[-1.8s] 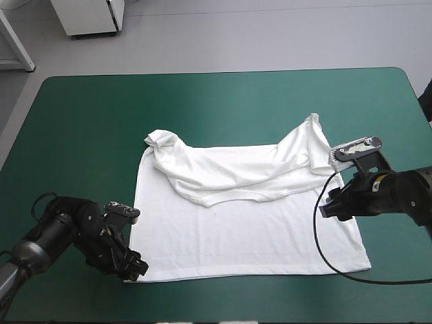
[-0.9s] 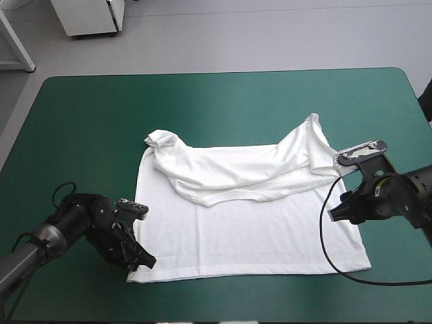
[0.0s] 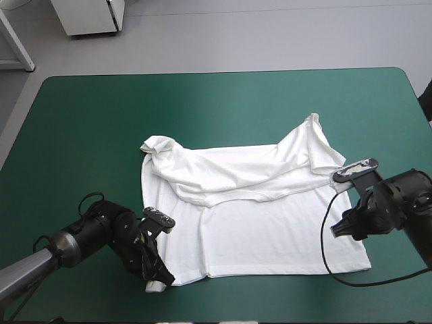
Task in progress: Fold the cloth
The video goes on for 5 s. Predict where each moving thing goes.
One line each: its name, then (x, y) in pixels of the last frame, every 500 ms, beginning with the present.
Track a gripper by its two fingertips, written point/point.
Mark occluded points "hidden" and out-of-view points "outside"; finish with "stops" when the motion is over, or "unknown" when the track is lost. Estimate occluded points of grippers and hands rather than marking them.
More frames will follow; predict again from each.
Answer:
white T-shirt: (250, 209) (250, 209) (249, 210) (249, 210) (248, 207) (248, 198) (247, 190) (253, 190) (238, 181) (229, 138) (229, 75)
left gripper: (156, 281)/(159, 278) (150, 280)/(153, 277) (144, 279)/(148, 276) (144, 279)/(148, 276) (145, 272)/(149, 269) (150, 242)/(153, 238) (154, 211)/(157, 207) (117, 141)/(116, 135) (62, 97)/(57, 88) outside outside
right gripper: (357, 239)/(346, 214) (357, 261)/(348, 239) (357, 278)/(350, 260) (355, 269)/(352, 262) (352, 251)/(349, 247) (352, 222)/(350, 218) (352, 192)/(350, 188) (379, 128)/(382, 121) outside outside outside

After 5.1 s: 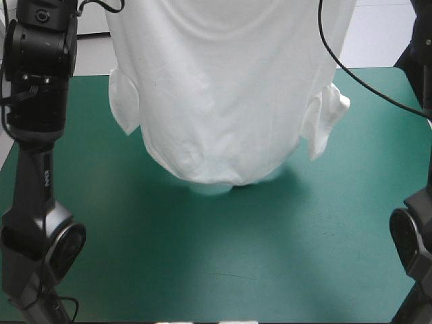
white T-shirt: (228, 62) (236, 30) (233, 52) (235, 80) (234, 109) (234, 148) (236, 191) (238, 197) stops
left gripper: outside outside (130, 8)/(132, 4) (134, 34)/(136, 30) (132, 98)/(134, 94) (128, 179)/(131, 175) (126, 261)/(129, 257) (125, 273)/(128, 268) (117, 260)/(126, 240) (119, 224)/(129, 199) (123, 211)/(132, 184)
right gripper: outside outside (342, 12)/(340, 7) (339, 37)/(338, 32) (342, 104)/(341, 99) (349, 179)/(348, 174) (358, 248)/(356, 243) (358, 263)/(356, 257) (361, 249)/(354, 228) (353, 224)/(343, 197) (349, 222)/(339, 194)

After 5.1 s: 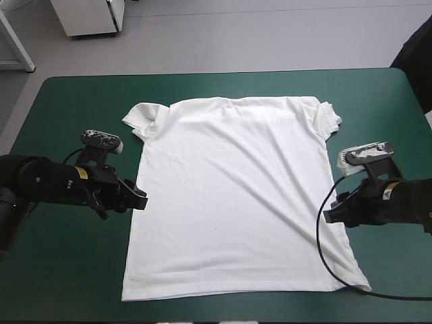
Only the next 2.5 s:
left gripper: (124, 211)/(132, 183) (125, 233)/(135, 206) (127, 255)/(137, 229) stops
right gripper: (349, 225)/(339, 196) (353, 257)/(342, 230) (358, 287)/(345, 262) (352, 283)/(342, 259) (345, 274)/(337, 256) (342, 270)/(339, 265)

